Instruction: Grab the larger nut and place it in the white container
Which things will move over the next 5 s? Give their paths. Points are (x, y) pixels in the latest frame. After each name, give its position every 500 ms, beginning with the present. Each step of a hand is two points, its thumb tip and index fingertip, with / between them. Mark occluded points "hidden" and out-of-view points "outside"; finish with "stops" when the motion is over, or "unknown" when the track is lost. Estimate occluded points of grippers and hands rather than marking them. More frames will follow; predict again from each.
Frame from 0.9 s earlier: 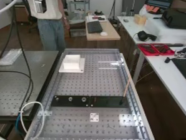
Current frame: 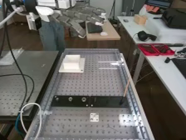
white and grey five-fingered robot hand: (82, 23)/(105, 13) (67, 57)/(90, 52) (60, 86)/(77, 81) (63, 92)/(75, 88) (66, 97)/(72, 95) (67, 96)/(73, 94) (68, 97)/(74, 95) (68, 98)/(73, 97) stops
human hand in black glove on the left: outside (42, 5)/(48, 4) (43, 16)/(49, 15) (44, 20)/(49, 19) (44, 24)/(49, 24) (45, 25)/(50, 25) (46, 25)/(50, 26) (47, 26)/(51, 26) stops
bare human hand on the right: outside (65, 28)/(67, 30) (64, 28)/(66, 30) (63, 27)/(65, 30) (62, 26)/(63, 29) stops

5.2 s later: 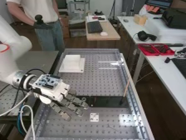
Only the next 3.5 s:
white and grey five-fingered robot hand: (69, 98)/(74, 97) (74, 73)/(80, 71) (77, 59)/(84, 56) (76, 52)/(84, 48) (73, 53)/(82, 48) (77, 50)/(88, 44) (79, 41)/(95, 33) (82, 31)/(101, 23)
human hand in black glove on the left: (48, 27)/(52, 27) (51, 15)/(55, 14) (52, 14)/(56, 12) (52, 13)/(56, 12) (50, 12)/(55, 11) (50, 6)/(55, 4) outside outside

